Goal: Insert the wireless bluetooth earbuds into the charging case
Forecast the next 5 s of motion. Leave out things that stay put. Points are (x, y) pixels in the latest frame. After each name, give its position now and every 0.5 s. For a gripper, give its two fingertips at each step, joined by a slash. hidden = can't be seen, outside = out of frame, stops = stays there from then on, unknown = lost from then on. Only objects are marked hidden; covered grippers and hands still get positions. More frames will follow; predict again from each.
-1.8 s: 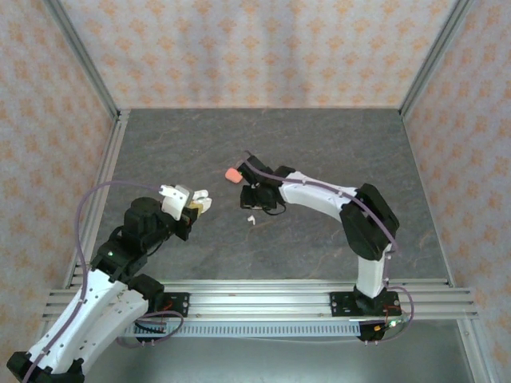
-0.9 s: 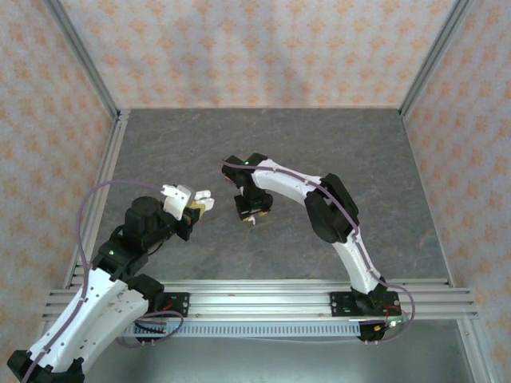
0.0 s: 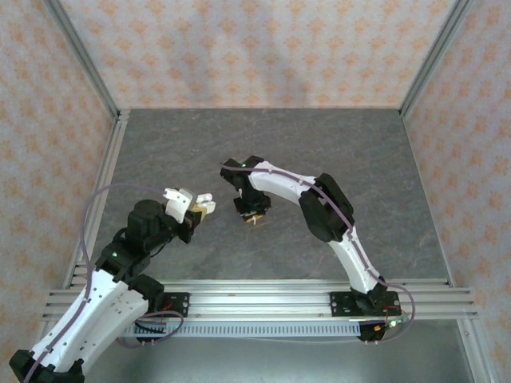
white charging case: (206, 203) (214, 198) (222, 193) (221, 188) (220, 185) (221, 186) (222, 186) (221, 187) (203, 191) (197, 195) (190, 199)
white earbud: (254, 219) hidden hidden hidden hidden hidden hidden hidden (203, 211) hidden hidden
robot's left gripper: (201, 208)/(202, 208) (211, 207)/(211, 207) (217, 199)/(217, 199) (216, 194)/(217, 194) (217, 191)/(217, 191) (217, 192)/(217, 193) (217, 192)/(218, 192) (217, 191)/(217, 191) (198, 198)/(199, 198) (184, 207)/(185, 208) (184, 208)/(185, 208)
robot's right gripper: (251, 219)/(256, 218) (261, 192)/(264, 191) (249, 177)/(252, 176) (237, 173)/(239, 172) (228, 177)/(231, 176) (229, 184)/(231, 182) (225, 184)/(234, 179) (221, 173)/(233, 168) (234, 156)/(246, 157) (196, 192)/(206, 189) (196, 210)/(206, 205)

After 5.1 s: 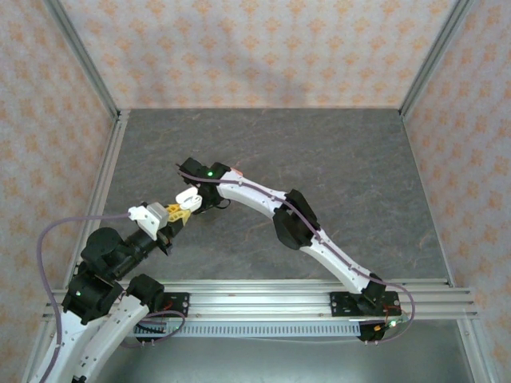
white charging case: (189, 199) (199, 194) (209, 189) (219, 182) (233, 169) (243, 157) (240, 154) (239, 152) (239, 153) (237, 165) (235, 178)
robot's left gripper: (184, 208)/(185, 208) (188, 206)/(188, 207) (203, 205)/(203, 206) (218, 189)/(219, 189) (243, 175)/(244, 175) (239, 164)/(240, 164) (238, 161)/(239, 162) (237, 161)/(238, 162) (237, 161)/(238, 161) (228, 174)/(229, 175) (231, 191)/(231, 192)
robot's right gripper: (196, 210)/(205, 205) (205, 209)/(210, 206) (255, 198)/(258, 198) (253, 160)/(256, 162) (250, 149)/(251, 152) (245, 147)/(247, 151) (240, 148)/(241, 151) (239, 148)/(240, 152) (239, 148)/(240, 151) (287, 168)/(288, 172) (290, 226)/(294, 230)

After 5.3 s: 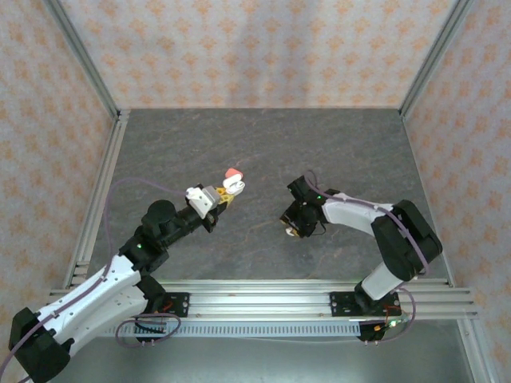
white charging case: (234, 185) (231, 187) (228, 188) (228, 188) (228, 188) (235, 177) (250, 160) (256, 153) (255, 151) stops
white earbud: (290, 231) (290, 231) (290, 231) (288, 230) (287, 229) (285, 203) (274, 169) (260, 155) (255, 152) (255, 154) hidden
robot's left gripper: (229, 192)/(229, 193) (226, 194)/(227, 195) (223, 195)/(223, 195) (222, 195)/(223, 196) (222, 195)/(223, 196) (228, 186)/(229, 187) (248, 168)/(249, 168) (253, 160)/(254, 161) stops
robot's right gripper: (285, 223)/(293, 230) (282, 204)/(294, 207) (283, 229)/(296, 227) (284, 230)/(294, 229) (287, 230)/(292, 230) (282, 204)/(286, 206) (285, 162)/(287, 164) (260, 147)/(261, 149) (256, 144)/(257, 146) (257, 146)/(259, 148) (257, 153)/(259, 155)

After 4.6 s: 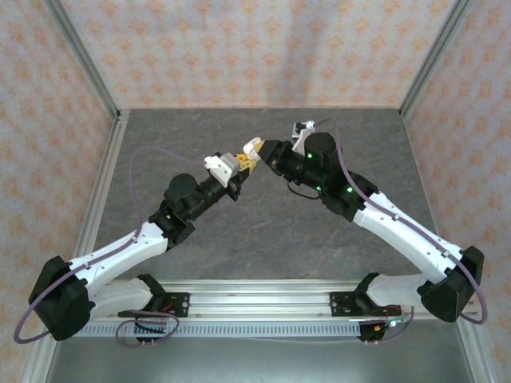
white charging case: (253, 148) (252, 150) (248, 150) (248, 155) (227, 170) (218, 178) (213, 185) (212, 188) (215, 189) stops
white earbud: (255, 154) hidden (255, 151) (267, 216) (263, 218) hidden hidden hidden hidden hidden hidden
robot's left gripper: (250, 158)/(251, 158) (250, 159)/(250, 160) (245, 159)/(246, 160) (245, 164)/(245, 164) (227, 177)/(227, 177) (205, 193)/(206, 194) (208, 196)/(208, 196) (213, 197)/(214, 198) stops
robot's right gripper: (258, 147)/(259, 149) (255, 154)/(258, 156) (260, 150)/(271, 157) (257, 156)/(267, 161) (272, 181)/(280, 184) (258, 212)/(261, 213) (260, 218)/(263, 218) (281, 217)/(284, 217) (278, 211)/(287, 212) (274, 213)/(282, 216) (275, 213)/(280, 215)

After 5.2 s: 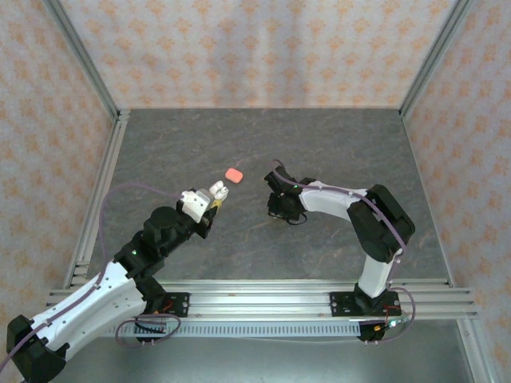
white charging case: (219, 191) (231, 193) (252, 192) (260, 193) (261, 192) (261, 191) (261, 190) (261, 189) (261, 189) stops
robot's left gripper: (216, 199)/(217, 199) (227, 200)/(227, 201) (248, 197)/(249, 197) (254, 199)/(254, 200) (257, 196)/(257, 196) (257, 194)/(257, 194) stops
robot's right gripper: (274, 212)/(279, 214) (282, 204)/(284, 204) (292, 180)/(294, 180) (278, 180)/(279, 180) (268, 182)/(269, 181) (265, 185)/(266, 184) (266, 185)/(268, 184) (262, 190)/(264, 187) (257, 195)/(262, 190) stops

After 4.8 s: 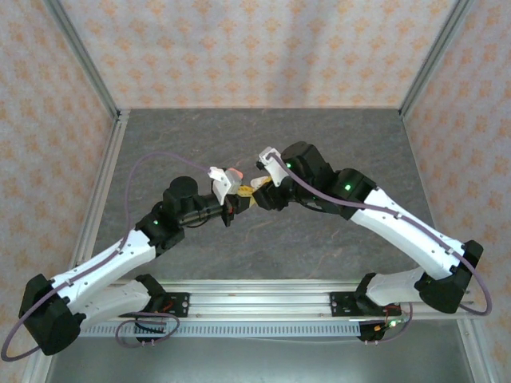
robot's right gripper: (254, 194)/(263, 186) (255, 191)/(259, 188) (257, 189)/(261, 186) (258, 190)/(265, 185) (260, 189)/(267, 185) (259, 184)/(259, 184) (254, 185)/(254, 185) (256, 186)/(256, 186) (257, 188)/(257, 188) (262, 185)/(262, 185) (261, 157)/(263, 157)

